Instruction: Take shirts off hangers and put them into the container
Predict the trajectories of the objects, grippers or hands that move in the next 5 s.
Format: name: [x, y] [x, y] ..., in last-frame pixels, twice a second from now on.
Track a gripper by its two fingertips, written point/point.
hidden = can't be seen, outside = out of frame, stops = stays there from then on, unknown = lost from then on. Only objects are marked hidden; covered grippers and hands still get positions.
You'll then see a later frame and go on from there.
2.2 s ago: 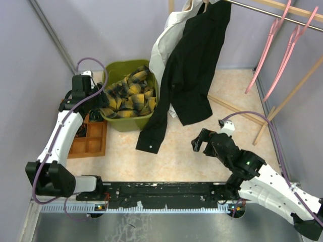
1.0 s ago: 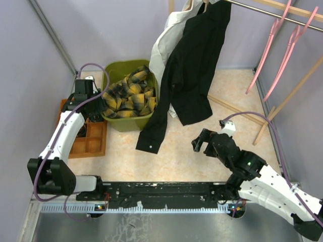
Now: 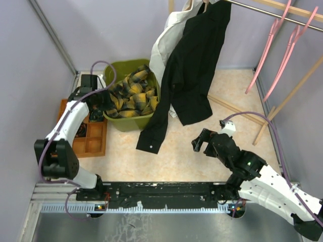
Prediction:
black shirt: [188, 75] [188, 75] [188, 75] [188, 75] [188, 75] [188, 75] [188, 75] [188, 75] [189, 76] [194, 82] [196, 83]
beige hanger: [202, 28] [202, 28] [202, 28] [202, 28] [202, 28] [202, 28] [202, 28] [202, 28] [203, 28] [206, 31] [209, 32]
robot's left gripper: [115, 107]/[115, 107] [121, 120]/[126, 120] [113, 114]/[128, 114] [105, 101]/[122, 100] [110, 103]/[125, 100] [108, 109]/[123, 105] [109, 111]/[124, 107] [110, 112]/[125, 108] [111, 112]/[125, 108] stops
robot's right gripper: [193, 142]/[209, 146] [192, 142]/[209, 146] [191, 142]/[208, 146] [185, 140]/[201, 140] [177, 133]/[192, 129] [172, 112]/[192, 106] [180, 74]/[201, 76] [167, 47]/[189, 51] [181, 49]/[196, 53] [207, 59]/[212, 61] [209, 60]/[210, 60]

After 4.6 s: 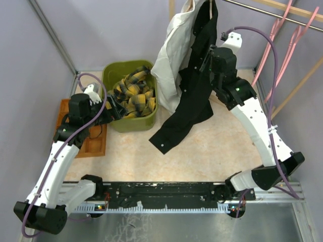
black shirt: [195, 84] [196, 83] [202, 81] [206, 82] [211, 83] [213, 85] [215, 87] [216, 87] [216, 88] [210, 101] [205, 118]
beige hanger: [207, 31] [209, 32] [214, 34] [217, 34] [221, 35] [223, 36] [224, 38] [225, 39] [222, 44] [207, 68] [184, 93]
robot's right gripper: [207, 60]/[214, 62] [211, 60]/[212, 60] [220, 58]/[221, 58] [224, 55]/[225, 55] [231, 49]/[233, 50] [235, 54]/[237, 54] [239, 50]/[241, 50] [241, 51]/[242, 51] [241, 56]/[242, 57] [230, 85]/[231, 85] [222, 107]/[223, 106]

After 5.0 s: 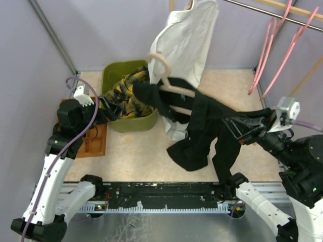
black shirt: [204, 121] [194, 132] [184, 142] [174, 153] [175, 151] [175, 150] [175, 148] [175, 148] [175, 149] stops
beige hanger: [182, 96] [173, 112] [163, 128] [154, 144] [157, 139] [160, 133] [161, 130] [161, 130] [160, 130] [157, 132] [154, 133]
robot's left gripper: [108, 110]/[122, 107] [105, 108]/[120, 105] [106, 106]/[119, 103] [115, 104]/[127, 105] [117, 113]/[127, 114] [102, 113]/[115, 109] [134, 117]/[139, 118] [149, 121]/[155, 122] [146, 122]/[154, 121] [150, 122]/[155, 122] [148, 120]/[150, 120]
robot's right gripper: [219, 111]/[220, 109] [191, 133]/[191, 132] [186, 136]/[186, 136] [186, 136]/[187, 135] [185, 132]/[186, 131] [192, 127]/[193, 126] [192, 125]/[193, 124] [191, 124]/[192, 124] [191, 125]/[192, 125] [189, 127]/[190, 127] [189, 128]/[195, 124]

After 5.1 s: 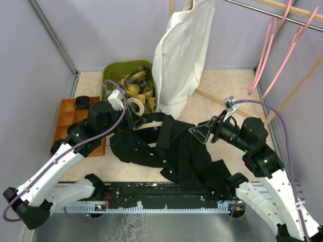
black shirt: [170, 150] [168, 150] [166, 150] [166, 150] [166, 150] [166, 150] [167, 149] [162, 149] stops
beige hanger: [149, 132] [145, 131] [141, 131] [138, 132] [140, 132] [141, 132] [142, 132] [138, 130] stops
robot's left gripper: [144, 120]/[146, 120] [138, 119]/[140, 119] [136, 119]/[138, 119] [132, 118]/[134, 118] [133, 118]/[135, 118] [134, 120]/[136, 120] [136, 118]/[138, 118] [131, 118]/[133, 118] [132, 119]/[134, 119] [131, 120]/[133, 120] [132, 116]/[134, 116]
robot's right gripper: [189, 128]/[198, 123] [193, 130]/[195, 129] [197, 126]/[198, 126] [206, 124]/[209, 124] [188, 123]/[197, 120] [181, 128]/[182, 128] [188, 126]/[190, 126] [204, 127]/[210, 126] [175, 126]/[188, 121] [184, 122]/[186, 122] [195, 121]/[197, 121]

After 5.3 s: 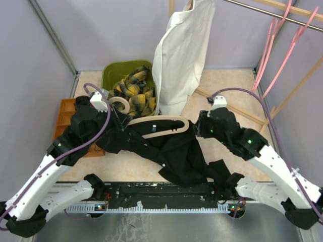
beige hanger: [136, 128] [137, 129] [138, 130] [139, 130] [141, 129] [145, 127] [147, 127] [163, 131] [183, 120] [203, 109] [210, 105]
robot's left gripper: [129, 116]/[131, 116] [129, 117]/[132, 117] [132, 118]/[134, 119] [132, 118]/[134, 119] [131, 117]/[136, 118] [124, 119]/[135, 119] [127, 127]/[132, 127] [125, 127]/[125, 127] [125, 127]/[125, 127] [127, 128]/[127, 128] [130, 129]/[130, 129]
robot's right gripper: [194, 126]/[200, 125] [190, 125]/[202, 118] [180, 131]/[187, 126] [181, 133]/[182, 131] [181, 134]/[182, 133] [185, 132]/[185, 132] [186, 132]/[187, 132] [201, 139]/[202, 138] [223, 141]/[224, 140] [245, 137]/[246, 136] [245, 133]/[246, 132]

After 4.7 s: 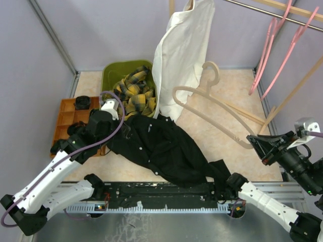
beige hanger: [210, 105] [210, 104] [204, 100] [209, 89] [222, 59] [236, 42] [244, 40] [246, 40] [242, 40] stops
robot's left gripper: [129, 128]/[129, 128] [130, 129]/[130, 129] [128, 129]/[133, 129] [124, 129]/[135, 129] [121, 128]/[135, 128] [120, 128]/[135, 128] [120, 128]/[136, 128] [120, 128]/[136, 128] [120, 133]/[137, 132] [115, 140]/[132, 135] [141, 149]/[155, 148]
robot's right gripper: [249, 134]/[249, 134] [242, 130]/[243, 130] [232, 123]/[232, 123] [228, 109]/[229, 109] [230, 86]/[231, 86] [237, 73]/[238, 73] [239, 71]/[240, 71] [222, 77]/[244, 81] [214, 111]/[232, 108] [185, 140]/[198, 133] [178, 152]/[192, 150]

